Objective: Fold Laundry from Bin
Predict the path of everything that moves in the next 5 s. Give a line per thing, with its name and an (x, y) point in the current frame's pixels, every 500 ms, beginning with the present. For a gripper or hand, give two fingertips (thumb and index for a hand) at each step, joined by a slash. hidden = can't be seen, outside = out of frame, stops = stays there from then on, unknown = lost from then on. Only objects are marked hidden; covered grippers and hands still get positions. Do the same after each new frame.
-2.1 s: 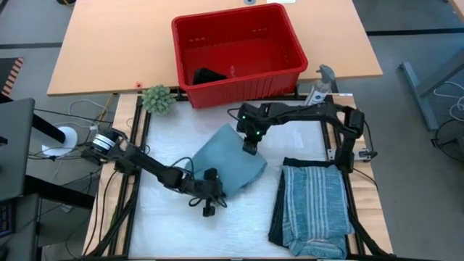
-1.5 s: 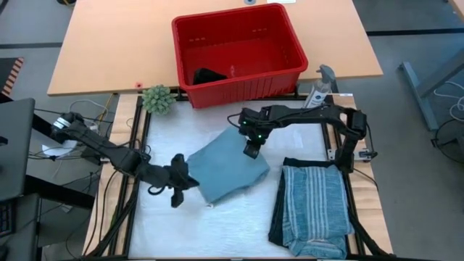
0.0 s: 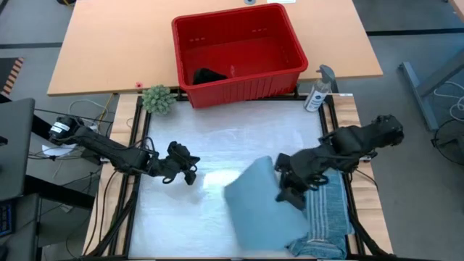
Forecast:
light blue folded cloth: (266, 205) (297, 221) (355, 234) (345, 240) (333, 244) (328, 241) (320, 237) (318, 228) (315, 218) (309, 208) (301, 212)
robot's left gripper: (200, 159)/(200, 159) (201, 156)/(201, 156) (201, 154)/(201, 154) (201, 152)/(201, 152) (200, 149)/(200, 149) (200, 148)/(200, 148) (199, 147)/(199, 147) (199, 146)/(199, 146) (198, 145)/(198, 145) (197, 141)/(197, 141) (208, 144)/(208, 144)
robot's right gripper: (277, 201)/(278, 199) (305, 218)/(305, 217) (360, 233)/(361, 231) (357, 248)/(358, 246) outside (334, 250)/(334, 248) (328, 244)/(327, 242) (335, 230)/(333, 228) (327, 201)/(326, 199) (314, 174)/(314, 172) (299, 186)/(298, 184)

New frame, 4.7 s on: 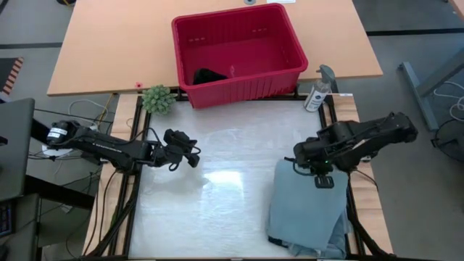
light blue folded cloth: (307, 204) (297, 217) (287, 216) (295, 219) (304, 222) (314, 223) (320, 221) (313, 211) (307, 203) stops
robot's left gripper: (197, 140)/(197, 140) (216, 132)/(216, 132) (266, 158)/(266, 158) (279, 219)/(279, 219) (280, 237)/(280, 237) (287, 232)/(287, 232) (301, 239)/(301, 239) (282, 215)/(282, 215) (264, 183)/(264, 183) (269, 174)/(269, 174) (269, 167)/(269, 167)
robot's right gripper: (311, 174)/(311, 172) (296, 199)/(295, 197) (294, 205)/(294, 203) (302, 187)/(302, 185) (314, 193)/(315, 191) (332, 194)/(332, 193) (329, 191)/(330, 190) (329, 181)/(330, 181) (327, 176)/(329, 175) (321, 174)/(329, 168) (314, 184)/(317, 179)

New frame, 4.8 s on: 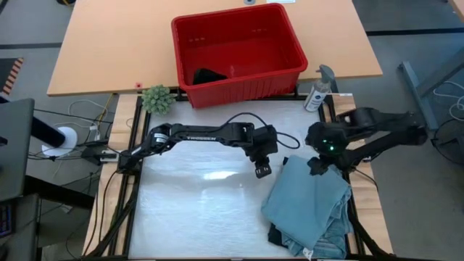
robot's left gripper: (269, 167)/(269, 167) (269, 175)/(269, 175) (278, 205)/(278, 205) (284, 222)/(284, 222) (273, 187)/(273, 187) (276, 186)/(276, 186) (276, 180)/(276, 180) (271, 200)/(271, 200) (272, 216)/(272, 216) (244, 200)/(244, 200) (239, 162)/(239, 162)
robot's right gripper: (312, 177)/(318, 170) (322, 198)/(323, 197) (338, 198)/(338, 198) (334, 193)/(334, 193) (342, 201)/(342, 201) (342, 194)/(342, 194) (334, 185)/(334, 185) (322, 183)/(322, 183) (293, 179)/(293, 179) (295, 194)/(295, 194) (292, 181)/(293, 180)

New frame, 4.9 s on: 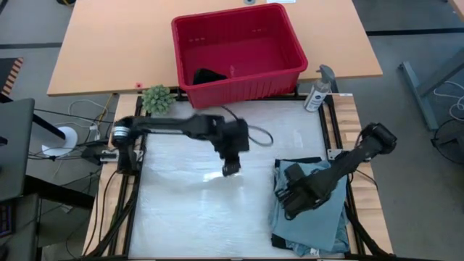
hand on the right: outside outside outside (281, 229)/(293, 218) outside outside outside (258, 257)/(273, 240) (275, 222)/(290, 211) (282, 217)/(295, 205) (279, 218)/(294, 205)
robot's left gripper: (240, 170)/(240, 170) (210, 103)/(210, 103) (185, 53)/(190, 59) (198, 45)/(202, 49) (196, 46)/(201, 50) (195, 44)/(200, 48) (196, 41)/(201, 45) (200, 42)/(205, 46) (216, 33)/(222, 36) (215, 57)/(219, 62) (217, 71)/(221, 75)
robot's right gripper: (292, 186)/(294, 185) (265, 127)/(265, 127) (271, 32)/(273, 31) (263, 50)/(263, 49) (255, 66)/(255, 66) (243, 77)/(243, 77) (238, 82)/(238, 81) (238, 69)/(239, 68) (257, 37)/(262, 35) (257, 42)/(262, 40) (257, 44)/(261, 42)

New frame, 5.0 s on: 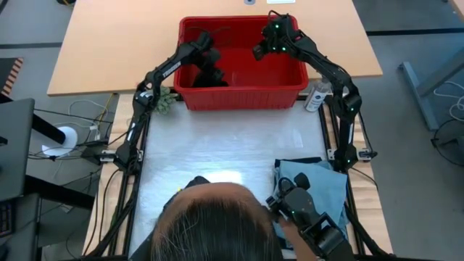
hand on the left: outside outside outside outside (213, 219)/(199, 207) (207, 223)/(194, 209) (198, 229)/(186, 214) (201, 229)/(189, 214) (213, 224)/(201, 209) stops
hand on the right: (279, 218)/(294, 205) (282, 217)/(295, 203) (285, 215)/(299, 202) (286, 215)/(300, 202) (287, 213)/(302, 200) (287, 213)/(303, 199) (287, 215)/(302, 201) (287, 218)/(302, 203) stops
robot's left gripper: (217, 71)/(221, 75) (216, 72)/(220, 77) (208, 72)/(215, 80) (207, 80)/(214, 86) (209, 78)/(209, 78) (209, 55)/(209, 55) (199, 27)/(199, 27) (217, 44)/(222, 50) (217, 66)/(225, 70) (212, 76)/(221, 79) (209, 84)/(218, 87)
robot's right gripper: (257, 44)/(261, 42) (258, 44)/(262, 41) (262, 43)/(267, 40) (262, 43)/(267, 41) (262, 41)/(266, 38) (263, 29)/(267, 26) (261, 32)/(265, 29) (262, 43)/(268, 38) stops

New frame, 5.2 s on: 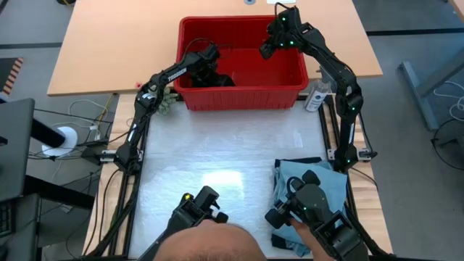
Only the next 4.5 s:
small black garment: (212, 81) (216, 76) (216, 75) (202, 94) (183, 115) (167, 143) (221, 158) (231, 170) (225, 154) (221, 150)
hand on the left: (213, 222)/(203, 211) (206, 221)/(194, 209) (199, 220)/(186, 208) outside outside outside outside outside outside outside
hand on the right: (289, 220)/(304, 204) (290, 217)/(305, 202) (288, 217)/(303, 203) (280, 232)/(293, 216) (274, 244)/(286, 226) outside outside outside outside outside
robot's left gripper: (211, 84)/(214, 86) (218, 65)/(219, 65) (215, 40)/(215, 40) (203, 20)/(203, 20) (163, 87)/(163, 87) (167, 131)/(167, 131) (230, 135)/(230, 135) (210, 160)/(210, 160) (215, 126)/(215, 126) (209, 126)/(209, 126)
robot's right gripper: (262, 44)/(268, 39) (262, 40)/(268, 35) (262, 38)/(269, 33) (262, 38)/(268, 32) (242, 51)/(246, 47) (227, 75)/(228, 70) (268, 68)/(269, 59) (279, 104)/(280, 97) (265, 127)/(262, 121) (249, 145)/(247, 137)

